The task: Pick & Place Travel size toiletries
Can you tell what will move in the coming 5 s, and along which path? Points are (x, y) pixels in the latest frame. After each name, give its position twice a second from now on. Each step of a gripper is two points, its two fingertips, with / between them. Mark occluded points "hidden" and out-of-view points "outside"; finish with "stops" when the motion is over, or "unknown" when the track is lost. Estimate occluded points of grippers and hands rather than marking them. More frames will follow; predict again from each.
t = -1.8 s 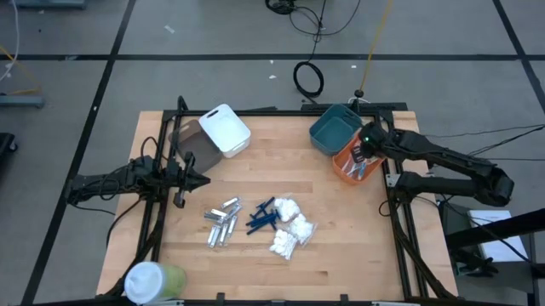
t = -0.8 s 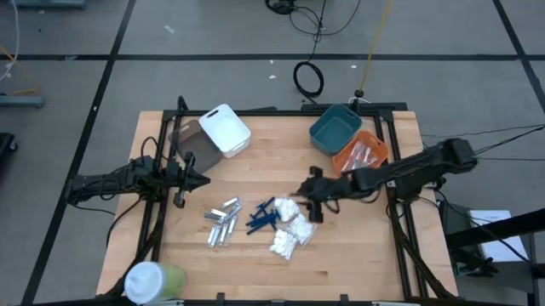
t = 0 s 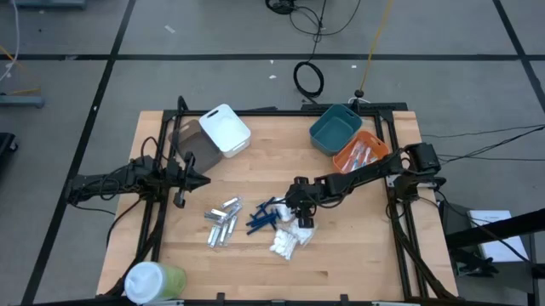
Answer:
bag of cotton balls: (286, 209) (287, 207) (299, 170) (322, 135) (335, 132) stops
robot's right gripper: (291, 212)/(291, 203) (292, 203)/(292, 203) (296, 176)/(296, 176) (329, 129)/(329, 129) (342, 123)/(345, 120) (315, 138)/(321, 128) (305, 205)/(306, 192) (311, 227)/(315, 217) (312, 228)/(315, 220) (307, 229)/(310, 221) (307, 230)/(308, 224)

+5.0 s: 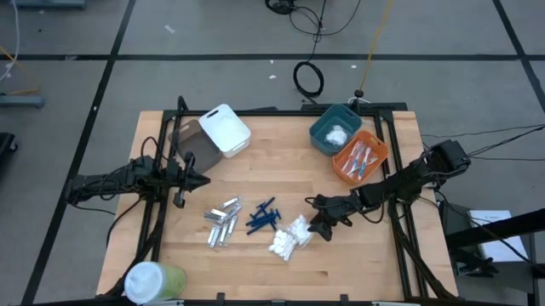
bag of cotton balls: (301, 230) (300, 218) (300, 207) (330, 128) (336, 117) (330, 134) stops
robot's right gripper: (307, 230)/(308, 224) (308, 228)/(308, 228) (309, 207)/(309, 207) (334, 135)/(334, 135) (338, 123)/(338, 123) (320, 129)/(328, 122) (298, 188)/(299, 174) (286, 243)/(283, 227) (287, 251)/(285, 238) (291, 246)/(289, 239) (294, 239)/(294, 238)

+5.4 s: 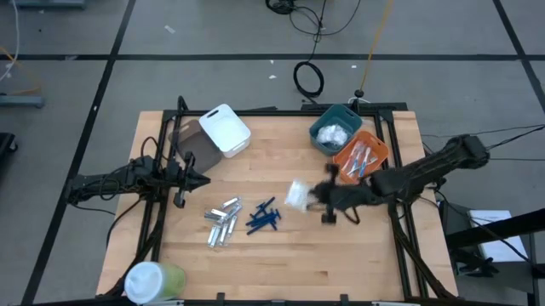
bag of cotton balls: (299, 195) (327, 129) (334, 122) (338, 126) stops
robot's right gripper: (308, 194)/(308, 194) (339, 129)/(339, 129) (346, 119)/(346, 119) (340, 120)/(348, 116) (342, 132)/(348, 125) (345, 143)/(350, 136) (341, 152)/(345, 144) (347, 156)/(349, 146) (344, 160)/(346, 150) (344, 180)/(343, 169) (342, 182)/(342, 171)

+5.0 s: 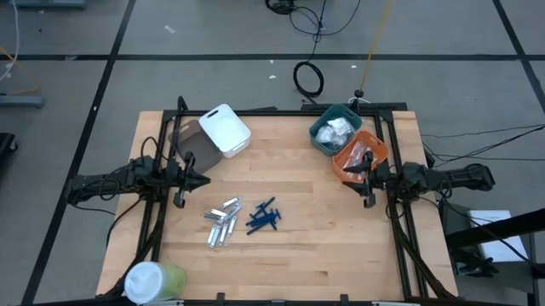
robot's left gripper: (211, 180)/(211, 181) (211, 180)/(211, 181) (211, 180)/(211, 181) (208, 177)/(208, 178) (212, 165)/(212, 166) (228, 168)/(228, 173) (235, 188)/(239, 198) (233, 192)/(238, 202) (227, 193)/(232, 203) (228, 198)/(230, 203) (231, 193)/(232, 195)

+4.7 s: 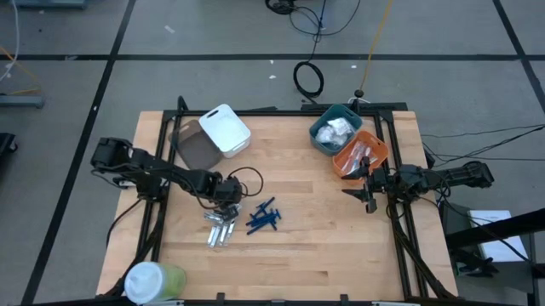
small silver bottle: (229, 204) (226, 196) (214, 170) (201, 153) (199, 152) (196, 153) hidden hidden hidden (193, 154) (193, 154)
robot's left gripper: (229, 199)/(229, 200) (232, 183)/(232, 184) (216, 155)/(217, 156) (194, 142)/(196, 142) (191, 141)/(193, 141) (188, 142)/(197, 144) (202, 151)/(211, 155) (220, 164)/(226, 171) (222, 186)/(225, 196) (215, 211)/(218, 221) (207, 212)/(210, 223)

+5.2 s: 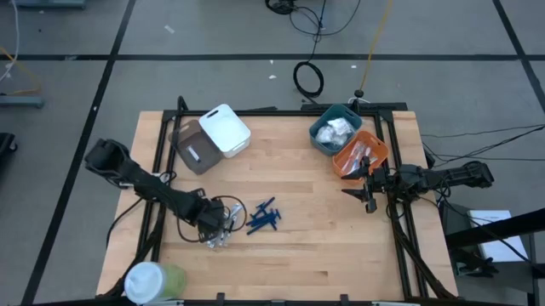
small silver bottle: hidden hidden hidden hidden (218, 225) (218, 225) (217, 223) (216, 206) (214, 175) hidden hidden
robot's left gripper: (209, 212)/(211, 223) (226, 211)/(228, 222) (219, 212)/(222, 223) (214, 214)/(217, 225) (217, 214)/(219, 224) (218, 216)/(219, 219) (219, 214)/(220, 217) (226, 186)/(228, 188) (209, 147)/(212, 148) (190, 137)/(192, 138) (187, 145)/(190, 145)

